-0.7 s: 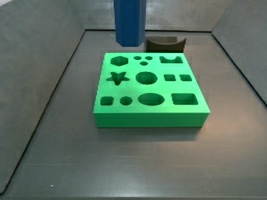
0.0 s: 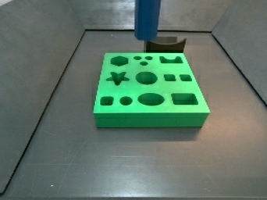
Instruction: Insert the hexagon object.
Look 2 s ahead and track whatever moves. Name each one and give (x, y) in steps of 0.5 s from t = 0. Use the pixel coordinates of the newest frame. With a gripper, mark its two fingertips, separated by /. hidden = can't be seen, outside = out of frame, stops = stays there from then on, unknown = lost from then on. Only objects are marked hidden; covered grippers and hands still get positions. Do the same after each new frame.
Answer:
blue hexagonal peg: (147, 13) (134, 23) (127, 26) (120, 30) (115, 33)
robot gripper: outside (124, 0)/(147, 5) (117, 6)/(140, 11) (109, 12)/(132, 17) (103, 17)/(126, 22)

